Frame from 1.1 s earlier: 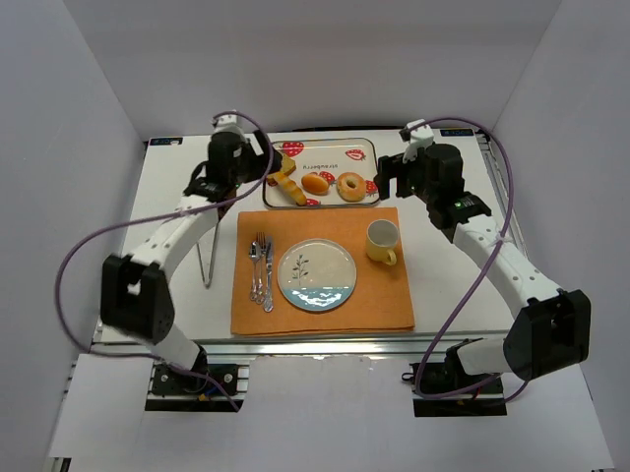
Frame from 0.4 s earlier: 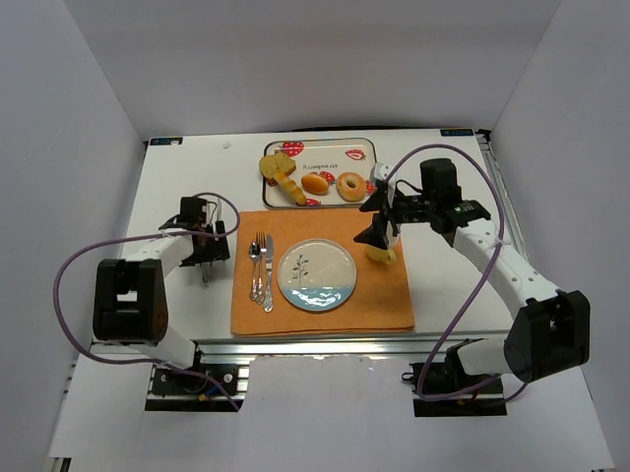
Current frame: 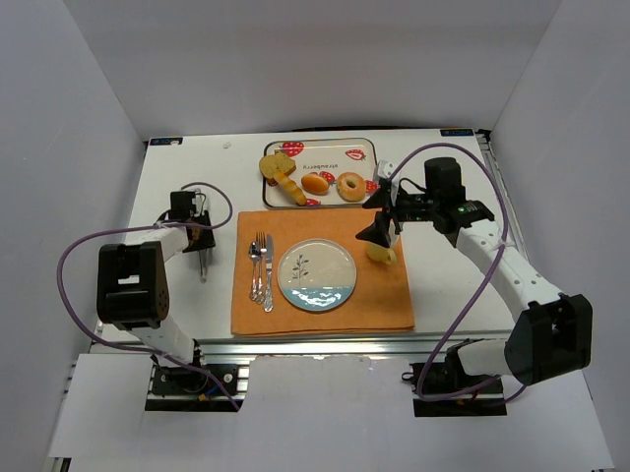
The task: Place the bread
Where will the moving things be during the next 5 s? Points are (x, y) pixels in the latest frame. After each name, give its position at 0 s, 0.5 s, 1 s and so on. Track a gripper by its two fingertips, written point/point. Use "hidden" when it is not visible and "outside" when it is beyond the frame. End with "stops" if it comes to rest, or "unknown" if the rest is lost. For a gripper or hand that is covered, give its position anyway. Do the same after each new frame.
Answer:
metal tongs: (201, 235) (220, 225) (286, 186) (314, 190) (321, 198) (325, 204) (329, 205) (328, 205) (328, 204) (333, 202) (334, 203)
robot's left gripper: (199, 247)/(211, 245) (214, 231)/(214, 231) (292, 201)/(298, 198) (312, 200)/(320, 195) (319, 211)/(327, 205) (322, 214)/(332, 207) (324, 214)/(334, 207) (322, 217)/(333, 210) (324, 216)/(334, 208) (329, 217)/(338, 210) (334, 212)/(339, 209)
robot's right gripper: (355, 235)/(362, 206) (365, 227)/(374, 200) (377, 215)/(390, 189) (383, 216)/(396, 191) stops

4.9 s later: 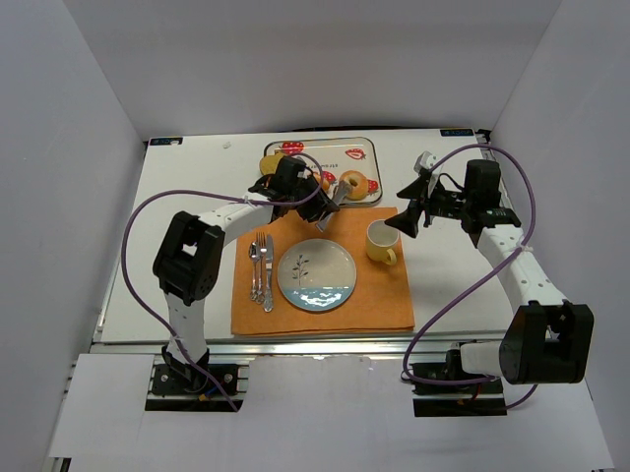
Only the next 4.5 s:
metal tongs: (335, 205) (334, 197) (308, 221) (292, 265) (288, 280) (285, 277) (280, 271) (253, 239) (209, 229) (211, 242)
bagel: (353, 185) (359, 175) (343, 190) (330, 242) (325, 261) (324, 263) stops
robot's left gripper: (332, 214)/(338, 209) (333, 206)/(338, 203) (305, 232)/(311, 229) (284, 287)/(289, 284) (282, 290)/(291, 286) (280, 283)/(290, 279) (277, 276)/(286, 272) (226, 227)/(229, 226) (201, 242)/(215, 239) (193, 249)/(215, 243)
robot's right gripper: (385, 220)/(397, 195) (385, 220)/(397, 194) (385, 222)/(397, 197) (385, 224)/(396, 199) (385, 224)/(396, 198) (385, 225)/(395, 200) (385, 226)/(395, 200) (368, 234)/(378, 206) (365, 215)/(387, 194) (366, 201)/(391, 184)

